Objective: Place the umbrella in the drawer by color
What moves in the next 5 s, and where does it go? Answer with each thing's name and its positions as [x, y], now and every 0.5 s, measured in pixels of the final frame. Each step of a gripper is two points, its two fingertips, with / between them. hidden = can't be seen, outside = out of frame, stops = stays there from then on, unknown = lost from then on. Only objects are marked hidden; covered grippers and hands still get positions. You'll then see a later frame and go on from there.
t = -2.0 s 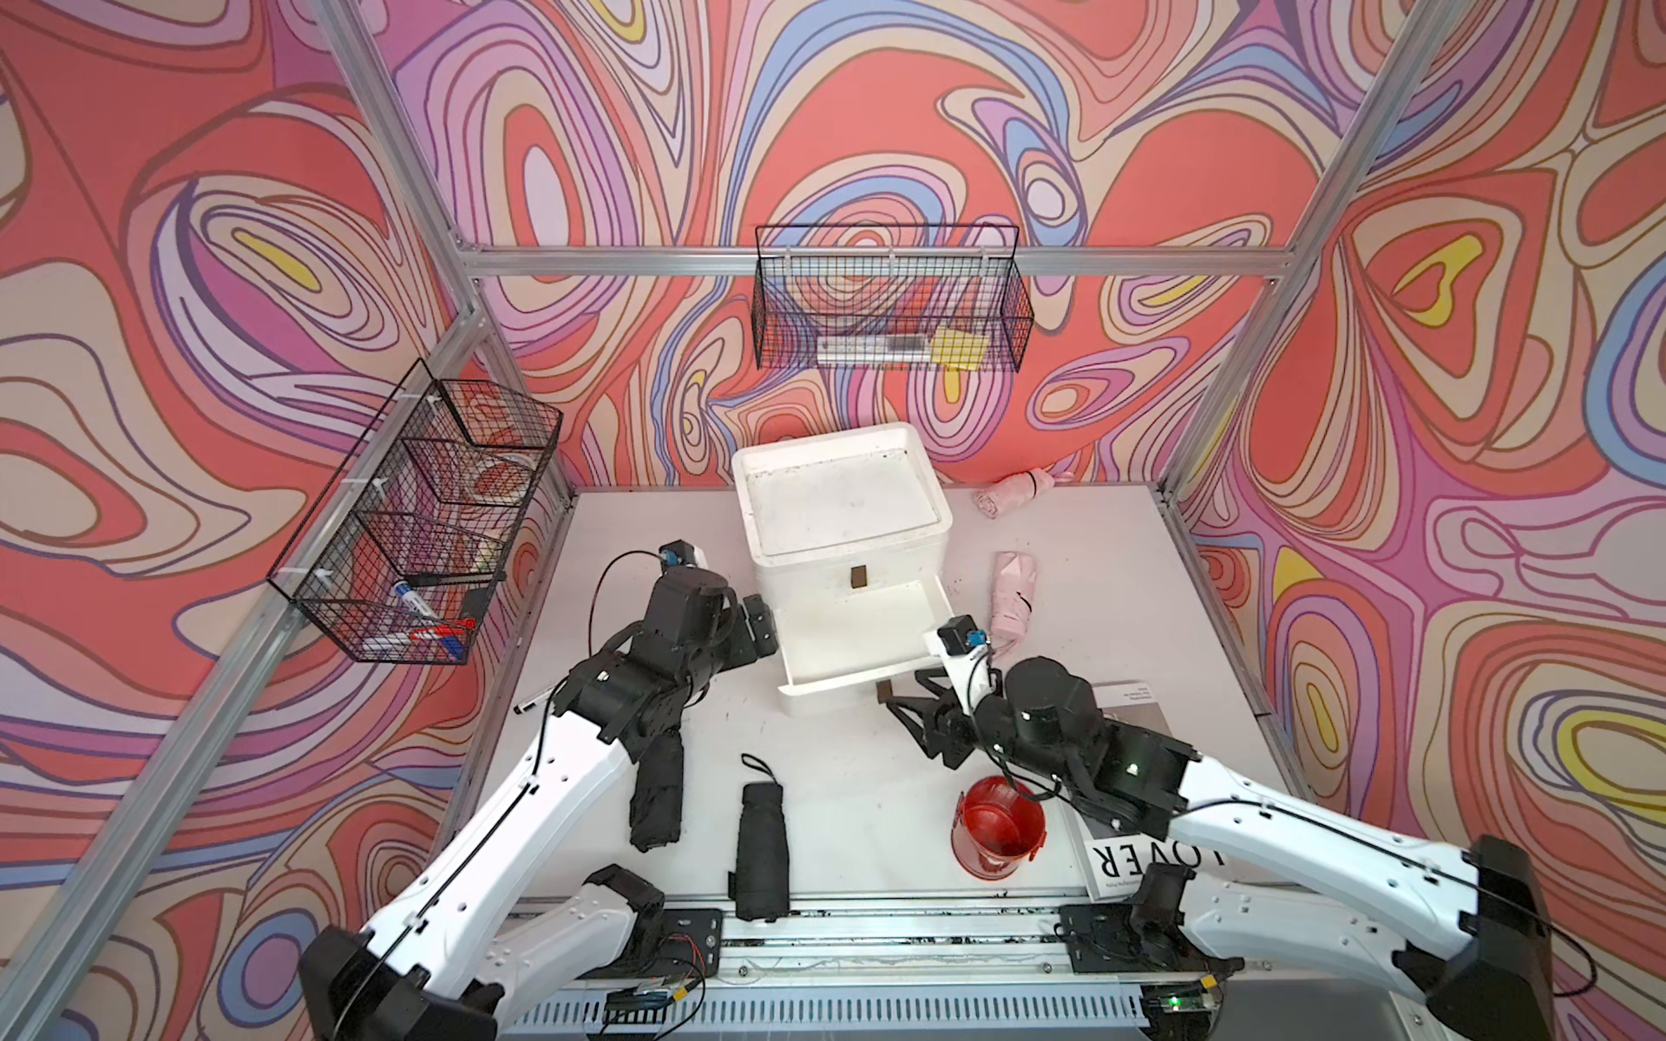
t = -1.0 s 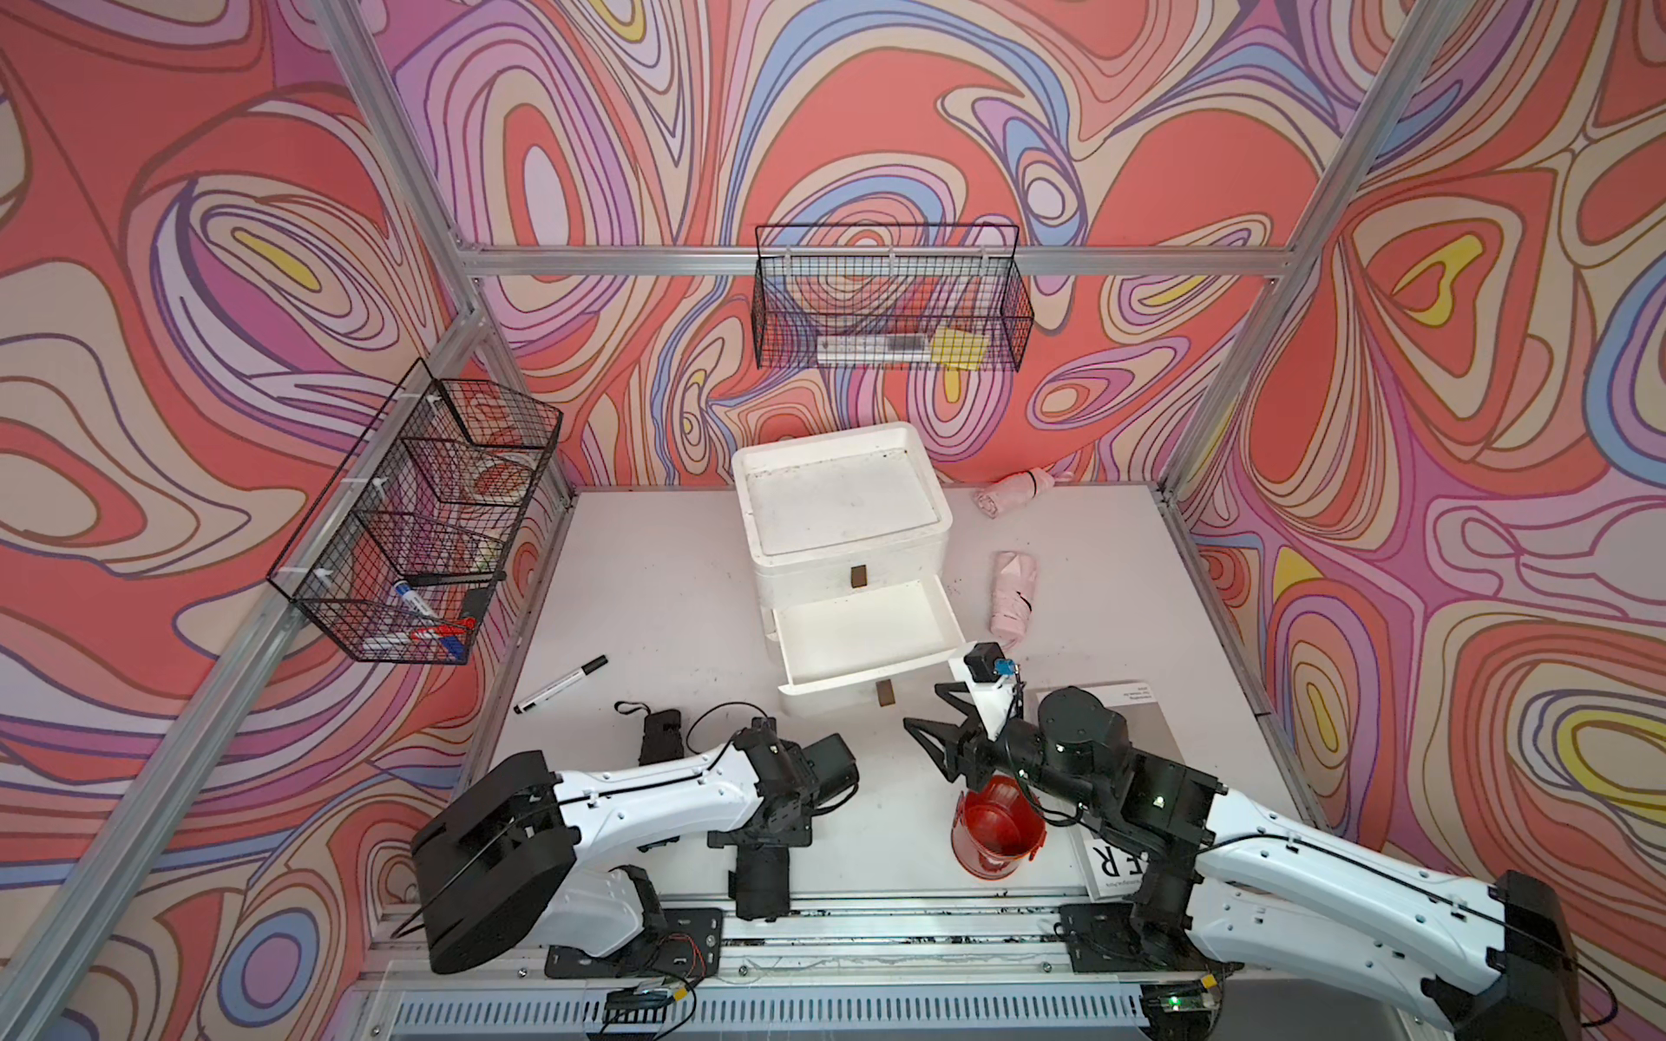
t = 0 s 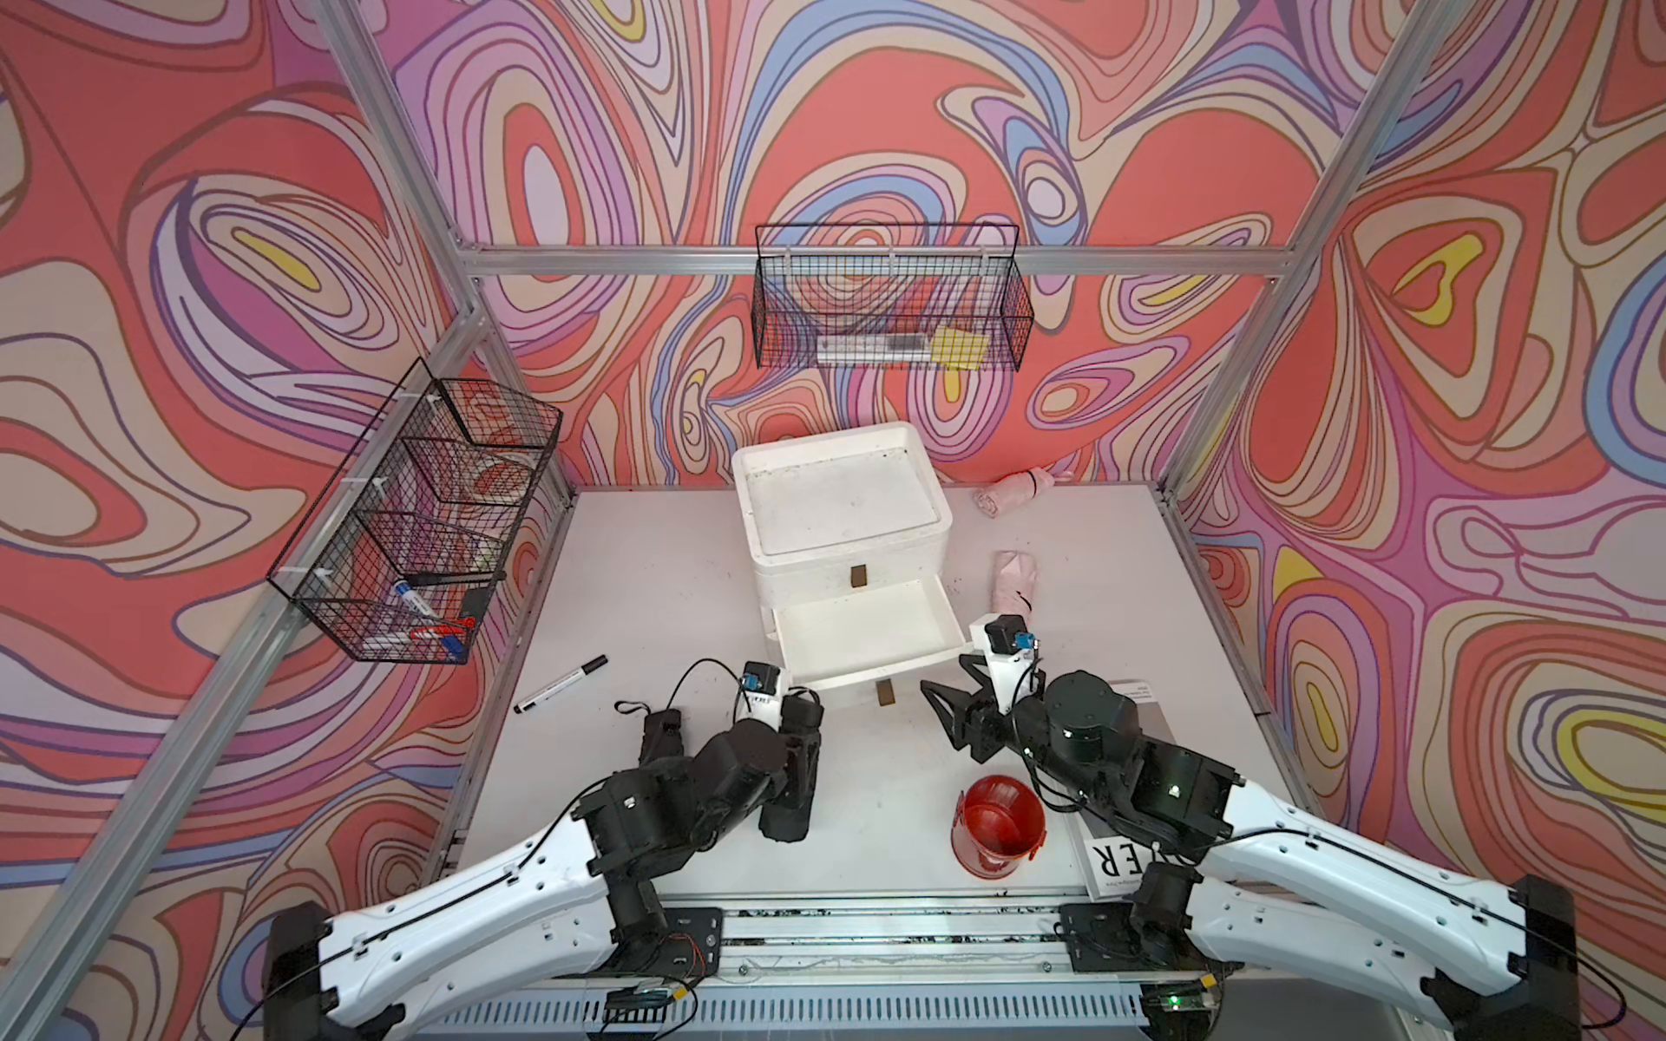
black folded umbrella: [791, 768] [851, 703] [895, 695] [901, 695] [881, 658] [884, 628] [843, 632] [849, 656] stops
robot's left gripper: [789, 732]/[817, 737] [854, 665]/[880, 686] [907, 661]/[928, 690] [896, 657]/[917, 686] [874, 628]/[916, 671] [750, 622]/[827, 654] [707, 636]/[789, 654] [688, 644]/[770, 654] [627, 685]/[710, 670] [625, 760]/[696, 737] [667, 777]/[726, 763]
robot's right gripper: [923, 684]/[959, 661] [927, 664]/[966, 637] [884, 659]/[918, 632] [886, 657]/[902, 646] [896, 632]/[912, 622] [884, 575]/[903, 564] [849, 590]/[863, 586] [861, 601]/[895, 594] [925, 593]/[968, 573] [931, 616]/[972, 592] [932, 616]/[973, 592]

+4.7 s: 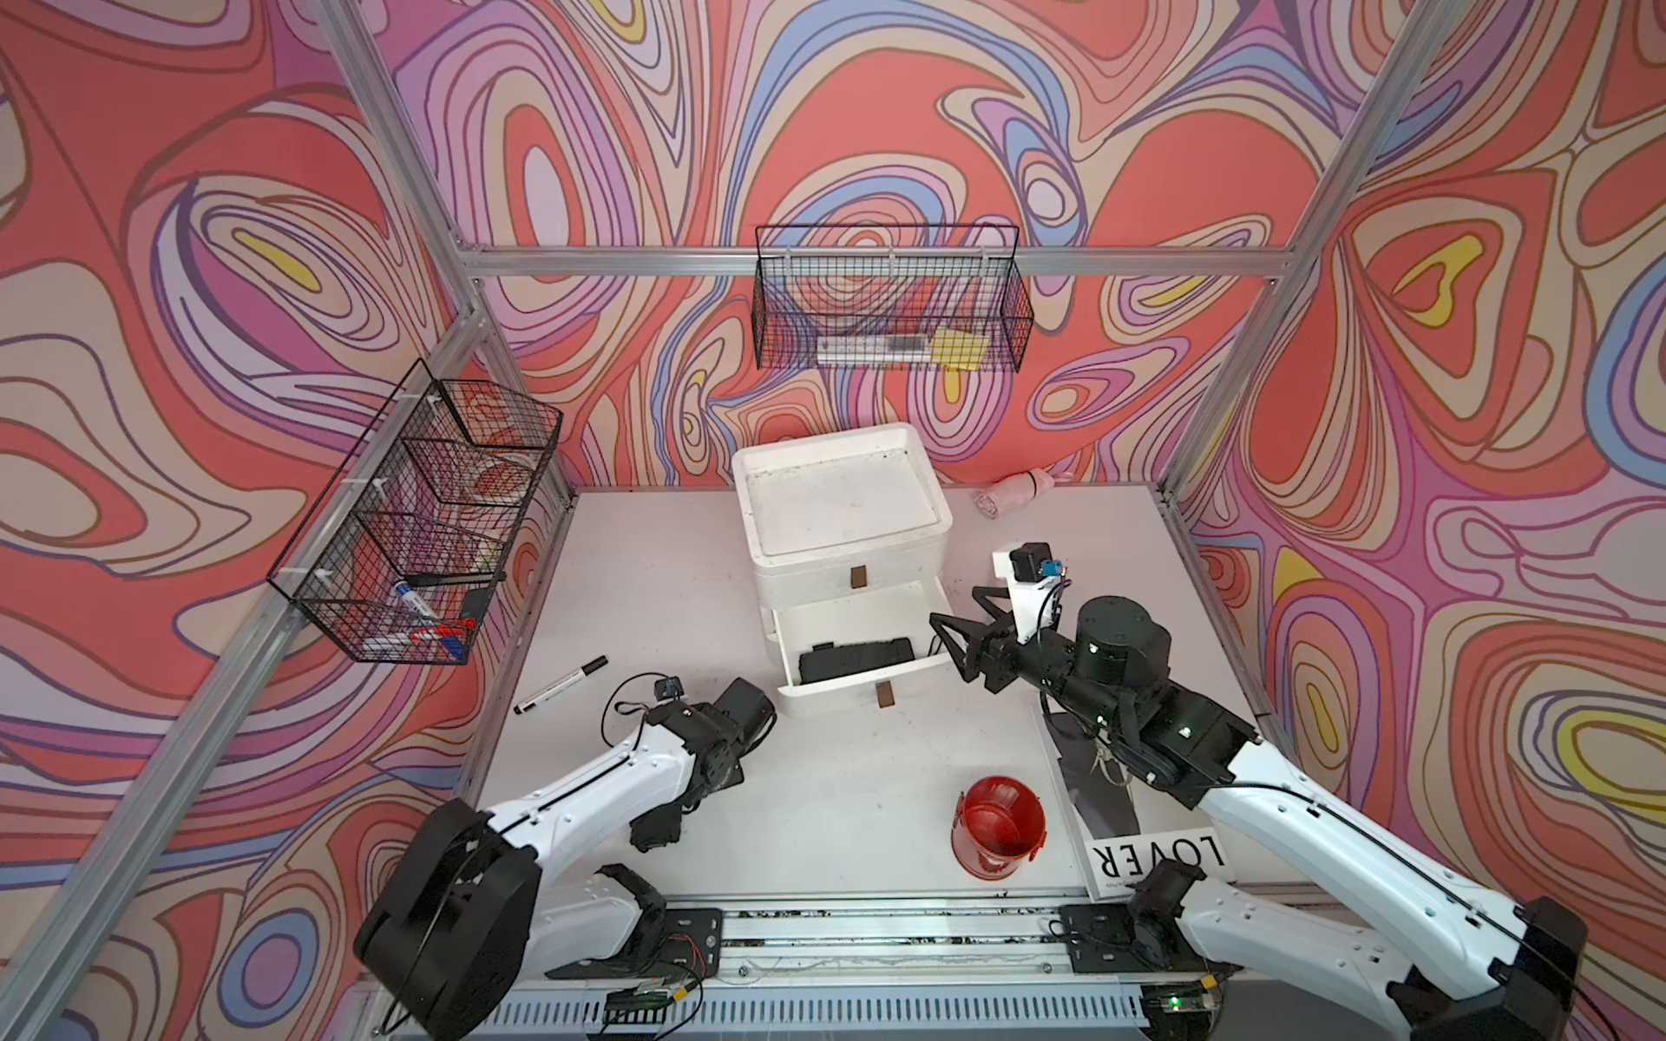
black folded umbrella: [669, 783] [703, 764] [737, 742] [783, 666] [823, 669] [862, 685] [904, 660] [952, 611] [911, 602] [877, 612] [876, 616]
robot's left gripper: [638, 785]/[706, 764] [689, 764]/[726, 756] [723, 737]/[740, 733] [775, 670]/[790, 674] [866, 680]/[874, 694] [877, 704]/[883, 722] [851, 680]/[869, 707] [687, 651]/[757, 662] [666, 697]/[738, 696] stops
robot's right gripper: [932, 616]/[973, 592] [933, 615]/[974, 591] [931, 614]/[972, 589] [902, 637]/[936, 608] [877, 670]/[894, 626] [876, 685]/[878, 644] [870, 662]/[874, 645] [1007, 580]/[1023, 578] [918, 577]/[929, 580] [876, 592]/[883, 600] [879, 570]/[917, 596]

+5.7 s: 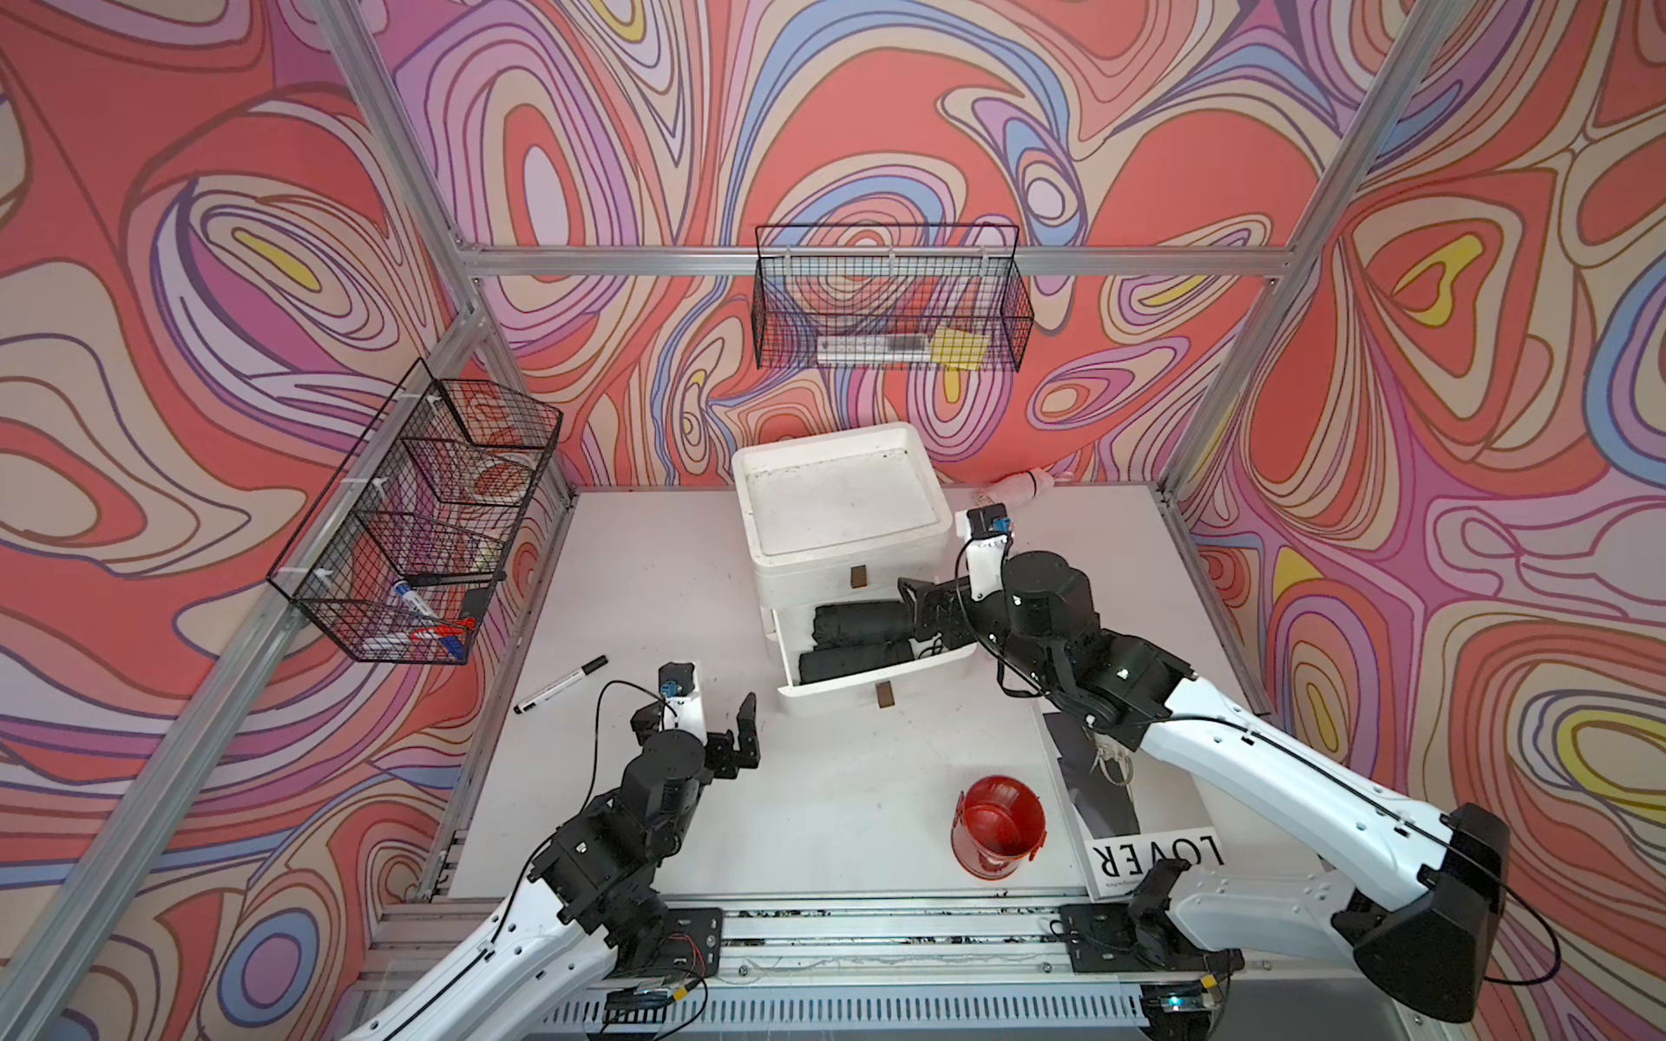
white drawer with brown tab: [864, 638] [864, 638] [864, 638] [864, 638] [872, 637] [871, 630] [865, 618] [860, 606] [856, 599] [856, 601] [851, 582]
robot's left gripper: [681, 693]/[752, 696] [691, 591]/[766, 578] [703, 487]/[759, 467] [730, 495]/[748, 490] [729, 506]/[741, 501] [724, 508]/[736, 503] [722, 506]/[735, 502] [740, 513]/[753, 509] stops
robot's right gripper: [901, 582]/[966, 563] [912, 663]/[970, 636] [909, 685]/[963, 654] [886, 703]/[936, 671] [849, 700]/[903, 680] [845, 692]/[901, 668] [833, 685]/[889, 657] [788, 639]/[843, 608] [814, 616]/[872, 587] [845, 676]/[901, 654] [818, 668]/[873, 639]

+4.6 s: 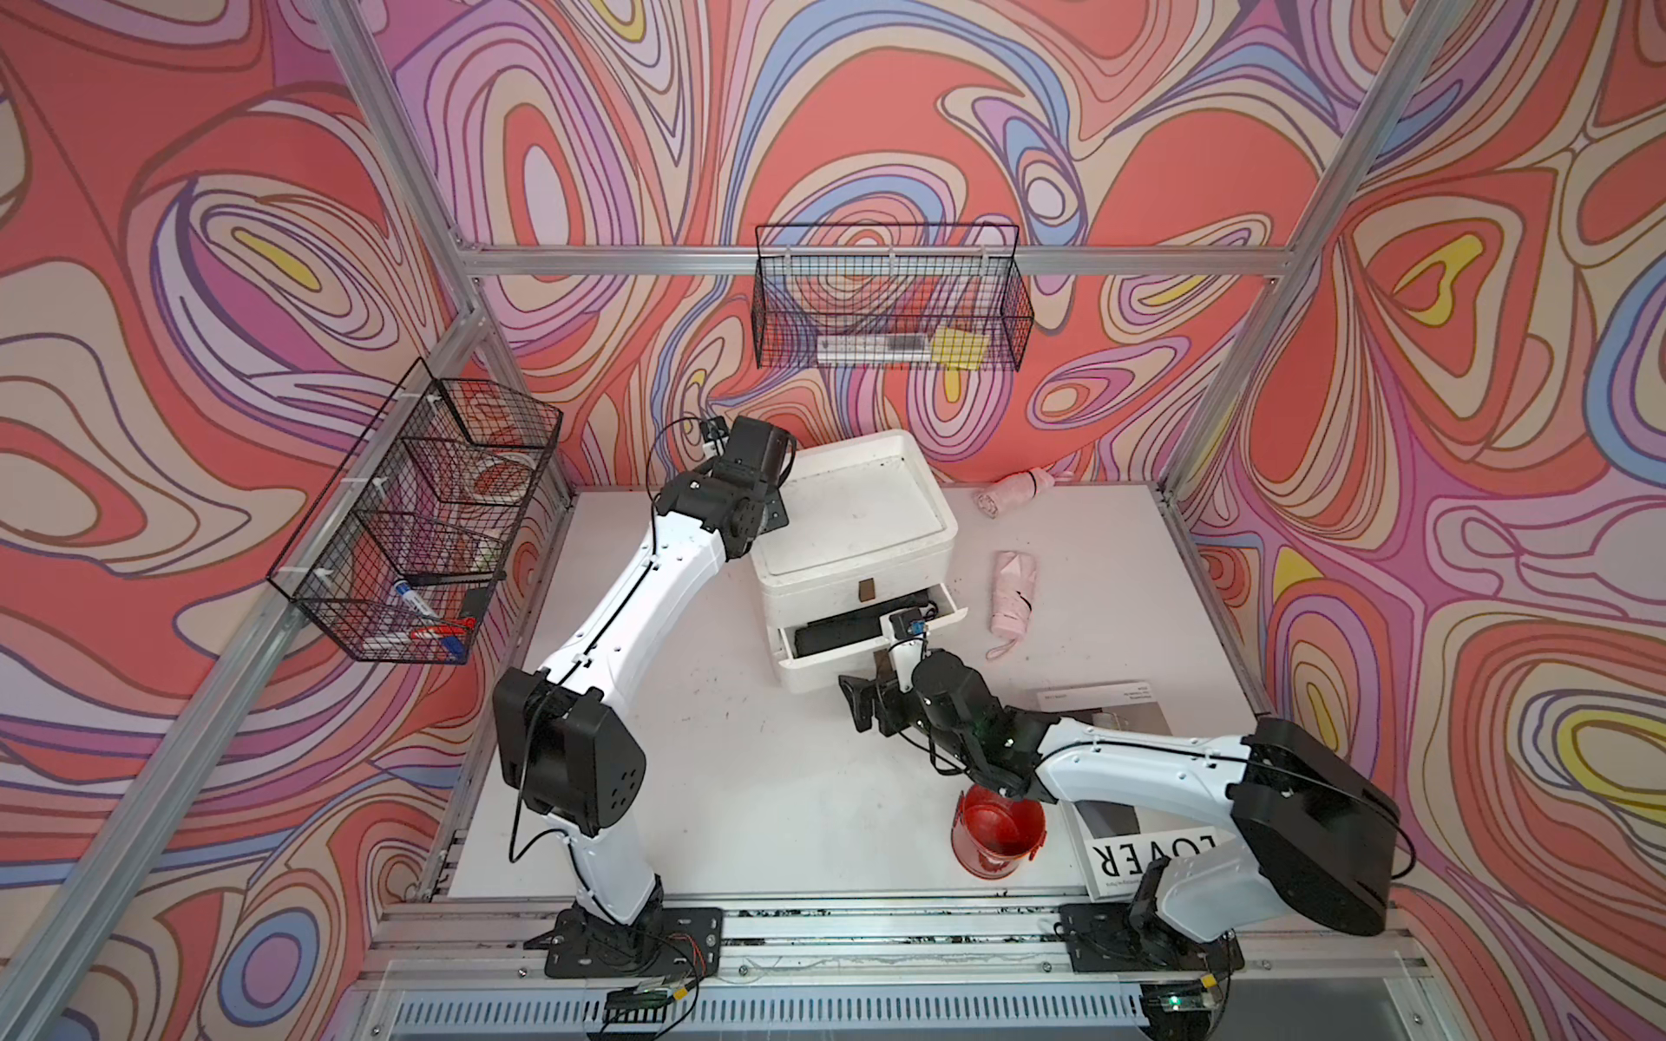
white drawer with brown tab: [856, 601] [849, 575] stops
white drawer with brown tab: [851, 619] [849, 609] [846, 604] [851, 612] [851, 612] [851, 612] [851, 612] [851, 615] [856, 630] [862, 649] [864, 667]
robot's right gripper: [841, 679]/[897, 656] [806, 657]/[861, 626] [791, 662]/[843, 627] [823, 675]/[876, 644] [859, 669]/[892, 661] [855, 656]/[875, 652] [859, 657]/[867, 656] [862, 659]/[864, 659] [872, 661]/[874, 661] [886, 687]/[888, 686] [896, 724]/[897, 723]

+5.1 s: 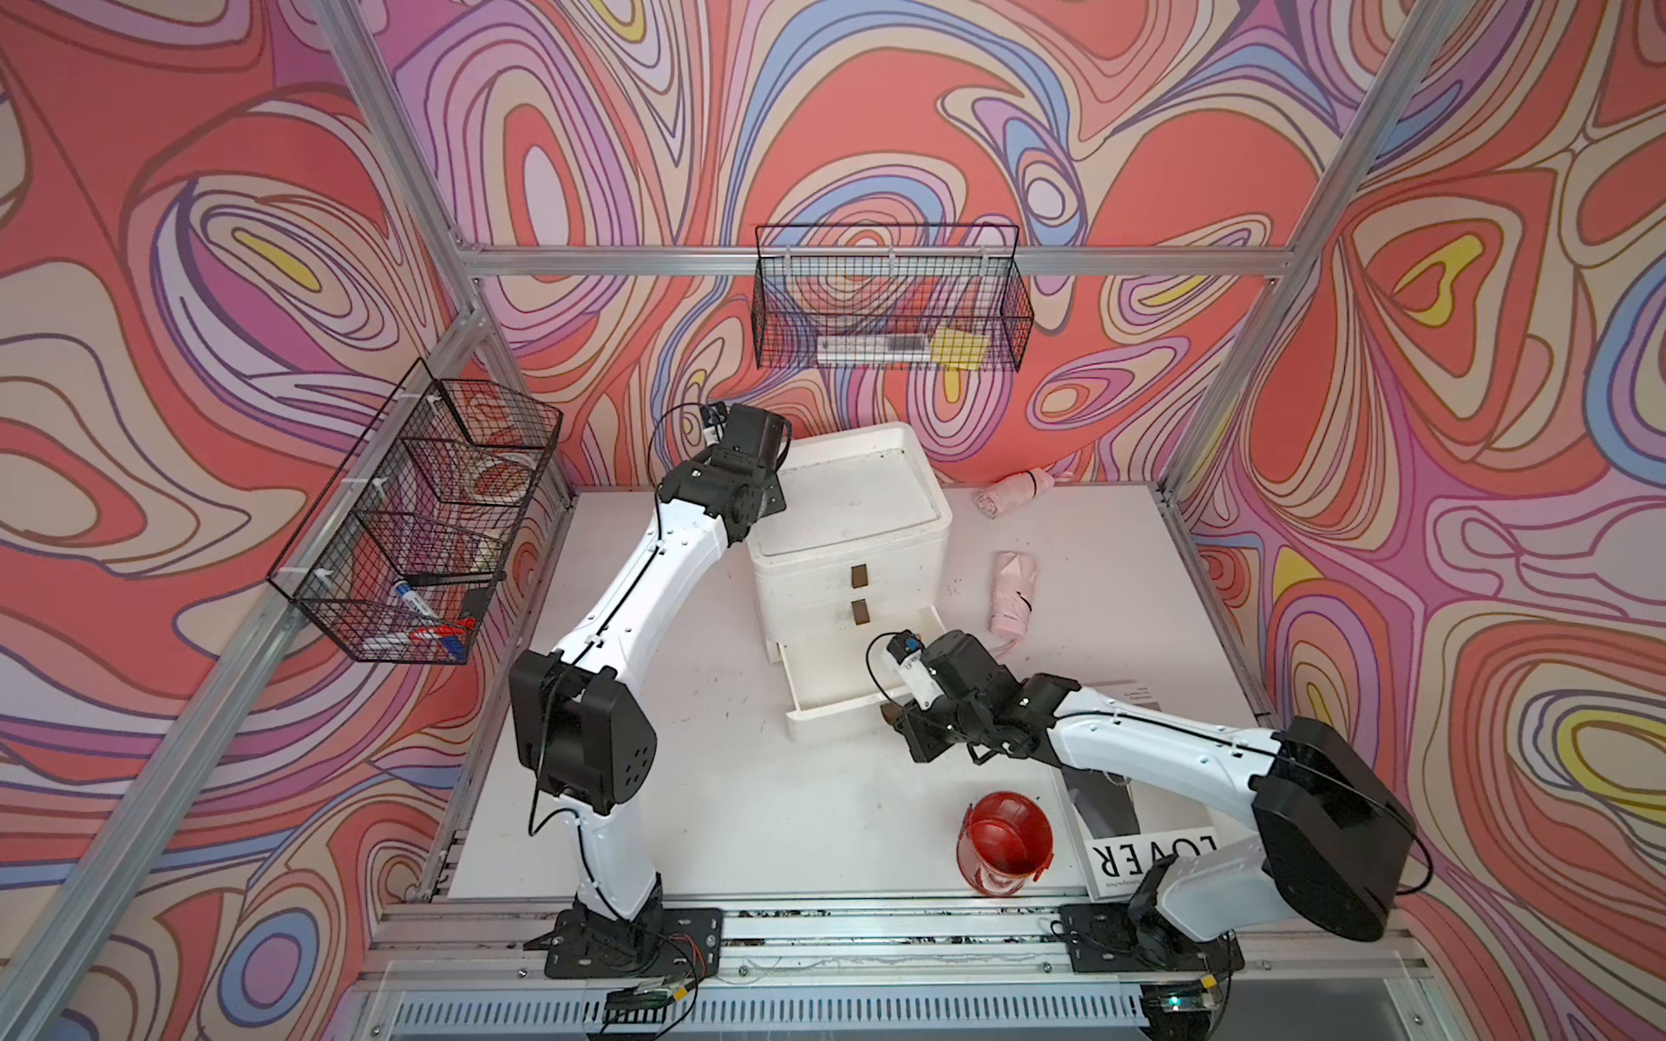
pink folded umbrella: [1013, 596] [1013, 596] [1013, 596] [1011, 596] [1009, 597] [1014, 597] [983, 592] [935, 586] [905, 590] [903, 606] [903, 606]
robot's left gripper: [736, 496]/[749, 492] [751, 488]/[763, 486] [747, 506]/[793, 498] [699, 506]/[772, 512] [702, 504]/[777, 511] [708, 506]/[782, 514] [736, 508]/[806, 523] [817, 516]/[863, 563] [847, 544]/[878, 600] [857, 560]/[870, 584] [861, 558]/[881, 595]
robot's right gripper: [895, 726]/[896, 725] [891, 739]/[914, 720] [961, 627]/[1005, 619] [1005, 604]/[1042, 615] [994, 595]/[1029, 609] [1014, 601]/[1019, 603] [1052, 542]/[1060, 542] [958, 559]/[964, 552] [917, 604]/[920, 596] stops

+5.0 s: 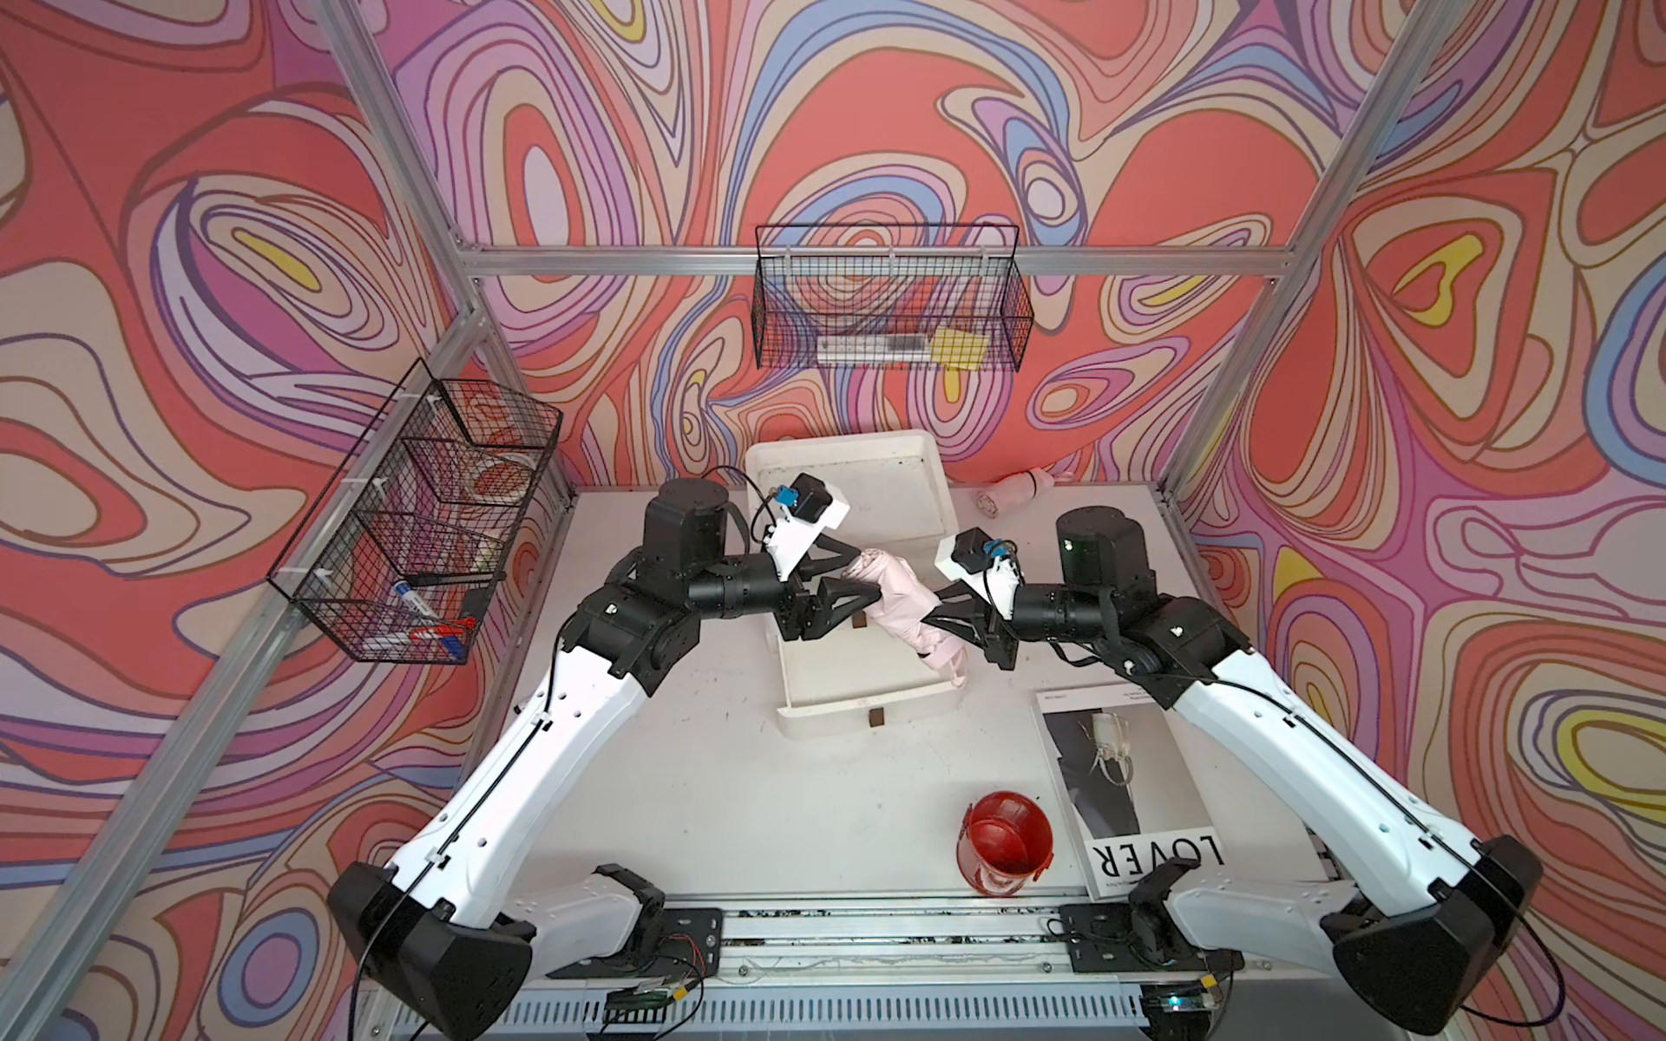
pink folded umbrella: [903, 606] [906, 612] [895, 588] [891, 616] [887, 644] [882, 671] stops
pink folded umbrella: [1015, 492] [1015, 492] [1015, 492] [1015, 492] [1015, 492] [1015, 492] [1015, 492] [1015, 492] [1013, 484] [1093, 489] [1137, 481]
robot's left gripper: [861, 558]/[881, 595] [872, 570]/[875, 575] [859, 551]/[866, 559] [838, 599]/[847, 603] [868, 630]/[877, 632] [853, 607]/[907, 611] [792, 553]/[863, 589] [768, 583]/[839, 624] [768, 580]/[840, 620] [771, 582]/[842, 621] [789, 564]/[859, 584]
robot's right gripper: [918, 615]/[921, 606] [919, 620]/[921, 610] [908, 602]/[921, 571] [926, 607]/[953, 579] [933, 618]/[964, 595] [950, 587]/[1002, 572] [1010, 524]/[1054, 541] [999, 493]/[1022, 523] [1000, 504]/[1001, 506] [1072, 513]/[1074, 516] [1106, 528]/[1107, 530]

